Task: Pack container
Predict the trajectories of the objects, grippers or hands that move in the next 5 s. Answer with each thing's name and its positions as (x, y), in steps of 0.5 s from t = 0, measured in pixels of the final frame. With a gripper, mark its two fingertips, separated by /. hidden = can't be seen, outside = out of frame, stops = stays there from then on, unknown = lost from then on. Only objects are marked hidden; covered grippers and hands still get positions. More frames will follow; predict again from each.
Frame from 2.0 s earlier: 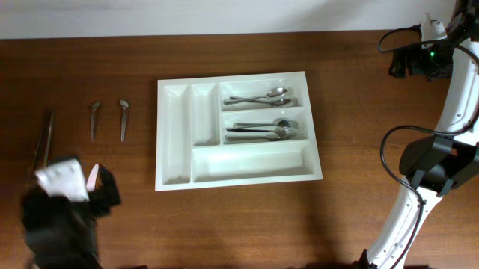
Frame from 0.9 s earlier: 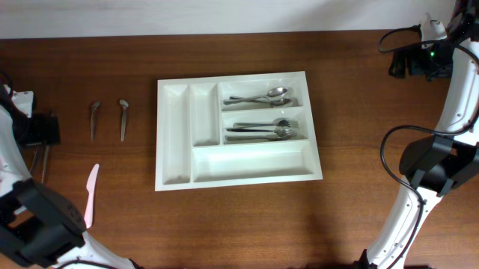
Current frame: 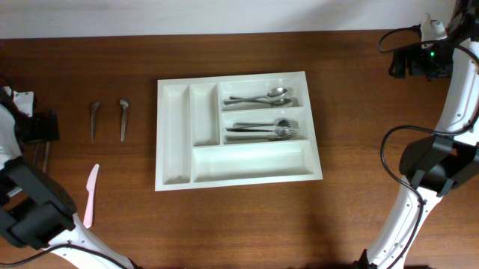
metal tongs: (43, 147) (43, 147) (43, 147) (43, 147) (44, 147) (45, 147) (49, 147) (54, 146) (55, 139) (73, 111) (144, 94)
robot's left gripper: (17, 144)/(56, 137) (19, 154)/(57, 147) (31, 155)/(66, 150) (28, 150)/(64, 144) (28, 150)/(64, 144) (38, 158)/(72, 152) (45, 157)/(69, 152) (52, 152)/(58, 150) (55, 148)/(56, 148) (71, 114)/(73, 114) (143, 96)/(145, 97)

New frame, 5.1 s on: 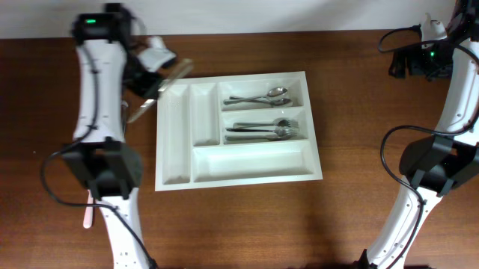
metal tongs: (160, 91) (234, 111) (248, 134) (260, 154) (261, 154) (260, 154) (262, 156) (257, 163) (253, 168) stops
robot's left gripper: (161, 96)/(162, 97) (234, 113)/(235, 114) (248, 152)/(249, 154) (256, 154)/(256, 156) (252, 158)/(252, 160) (255, 155)/(255, 156) (255, 158)/(255, 159) (254, 157)/(255, 164) (253, 156)/(256, 166) (262, 123)/(269, 142) (188, 56)/(217, 80)

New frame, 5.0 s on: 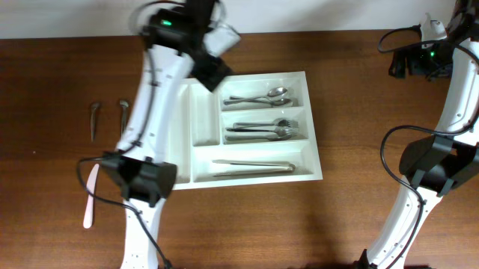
robot's left gripper: (188, 56)/(217, 80) (100, 53)/(139, 55) (116, 93)/(150, 90) (110, 105)/(143, 100) (109, 106)/(142, 101) (113, 113)/(145, 108) (114, 118)/(146, 113) (117, 116)/(146, 112) (122, 116)/(146, 113) (131, 115)/(138, 114) (135, 115)/(135, 115)

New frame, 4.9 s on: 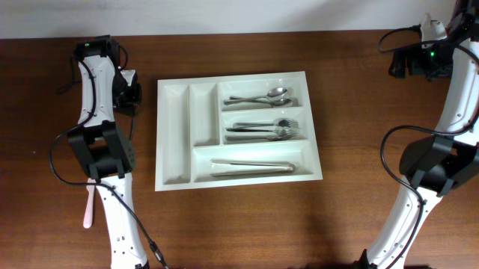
small metal teaspoon: (132, 120) (132, 120) (132, 120) (132, 119) (133, 119) (134, 113) (141, 104) (162, 97) (171, 97) (174, 102) (173, 109)
robot's left gripper: (135, 115)/(135, 115) (131, 115)/(138, 114) (121, 113)/(147, 110) (129, 107)/(137, 106) (129, 107)/(137, 106) (133, 104)/(141, 102) (134, 90)/(142, 88) (163, 80)/(171, 80) (170, 75)/(179, 74) (172, 82)/(180, 82) (168, 100)/(176, 99)

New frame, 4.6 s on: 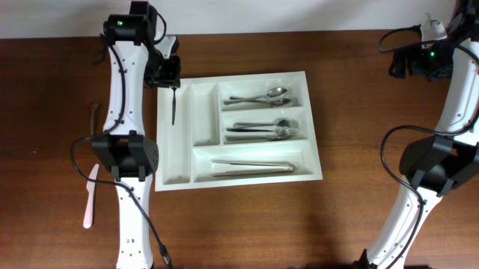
small metal teaspoon: (174, 103) (173, 111) (172, 119) (172, 125) (176, 125) stops
robot's left gripper: (172, 87)/(180, 86) (168, 100)/(176, 100) (168, 102)/(176, 102) (169, 109)/(177, 109) (175, 108)/(185, 108) (148, 88)/(167, 86) (75, 94)/(99, 89) (73, 107)/(98, 102) (84, 125)/(107, 121) (71, 119)/(96, 114) (71, 114)/(96, 109)

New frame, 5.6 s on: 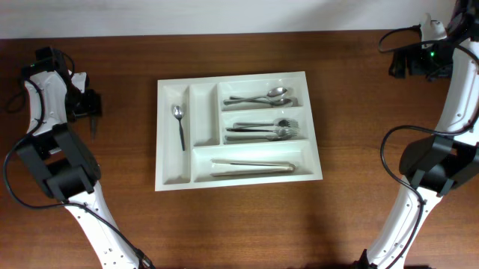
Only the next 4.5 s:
small metal teaspoon: (94, 120) (94, 120) (94, 120) (96, 122) (106, 110) (110, 106) stops
robot's left gripper: (79, 119)/(102, 115) (87, 121)/(107, 118) (95, 120)/(101, 119) (97, 120)/(99, 120) (95, 100)/(95, 100) (111, 92)/(117, 91) (100, 101)/(110, 94) (100, 103)/(108, 94) (89, 106)/(97, 97) (90, 100)/(98, 91)

